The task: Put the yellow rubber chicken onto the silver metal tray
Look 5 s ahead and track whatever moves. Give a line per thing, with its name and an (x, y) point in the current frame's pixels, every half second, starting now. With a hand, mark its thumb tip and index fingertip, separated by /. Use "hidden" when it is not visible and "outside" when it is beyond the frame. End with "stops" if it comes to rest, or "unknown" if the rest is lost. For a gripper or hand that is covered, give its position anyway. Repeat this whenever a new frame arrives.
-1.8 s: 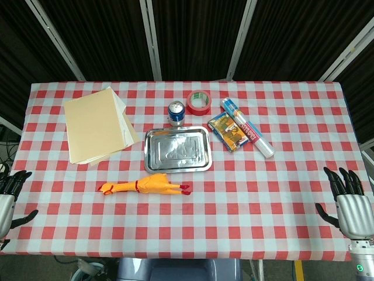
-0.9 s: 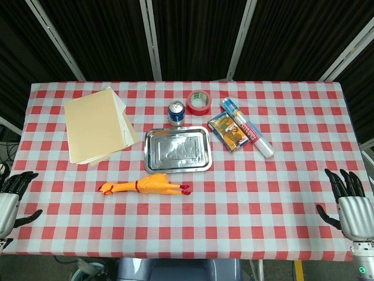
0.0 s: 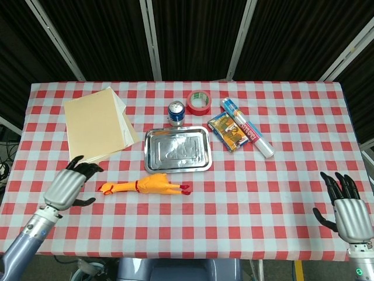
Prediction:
yellow rubber chicken: (147, 186) (147, 186) (147, 186) (146, 186) (146, 185) (150, 177) (155, 171) (165, 175) (176, 178) (184, 169) (200, 169)
left robot hand: (95, 199)/(103, 170) (126, 198)/(136, 173) (129, 200)/(135, 175) (135, 196)/(139, 177) (141, 192)/(142, 178) (145, 186)/(145, 170) (146, 180)/(148, 163) (157, 183)/(164, 165) (171, 185)/(182, 167) (182, 177)/(194, 157) (198, 177)/(209, 157)
right robot hand: (314, 208)/(321, 172) (317, 211)/(325, 174) (316, 212)/(324, 176) (318, 214)/(327, 178) (320, 215)/(329, 179) (318, 213)/(327, 177) (311, 209)/(317, 172) (285, 206)/(284, 168) (257, 203)/(250, 165) (247, 199)/(240, 165) (239, 194)/(233, 160)

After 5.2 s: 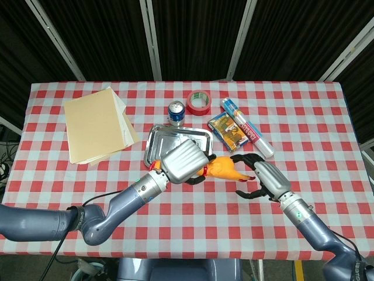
yellow rubber chicken: (206, 169) (211, 173) (213, 173) (213, 173) (212, 170) (211, 169) (213, 171) (212, 170) stops
left robot hand: (205, 177)/(215, 157) (209, 183)/(220, 163) (212, 184)/(222, 163) (213, 183)/(223, 162) (212, 180)/(222, 159) (211, 179)/(220, 158) stops
right robot hand: (236, 191)/(230, 158) (231, 186)/(227, 157) (230, 182)/(226, 159) (230, 179)/(227, 158) (230, 179)/(229, 156) (233, 184)/(231, 156) (232, 180)/(231, 157) (234, 178)/(232, 153) stops

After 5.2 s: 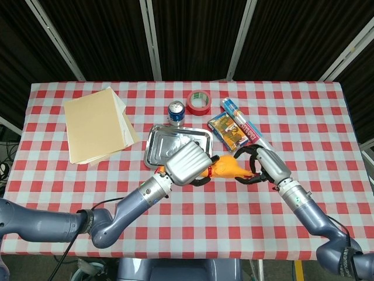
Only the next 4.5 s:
yellow rubber chicken: (210, 169) (207, 167) (198, 163) (182, 153) (169, 143) (179, 145) (182, 154) stops
left robot hand: (210, 179)/(219, 157) (205, 176)/(214, 155) (196, 172)/(203, 152) (179, 162)/(182, 142) (167, 151)/(166, 133) (177, 153)/(175, 136) (179, 158)/(182, 128) (168, 157)/(171, 118) (126, 175)/(124, 134) (78, 198)/(68, 157)
right robot hand: (235, 178)/(234, 157) (244, 177)/(247, 134) (259, 173)/(266, 128) (277, 170)/(288, 124) (287, 170)/(299, 125) (291, 170)/(305, 126) (296, 171)/(311, 127) (301, 169)/(319, 124) (305, 179)/(322, 135) (310, 193)/(324, 150)

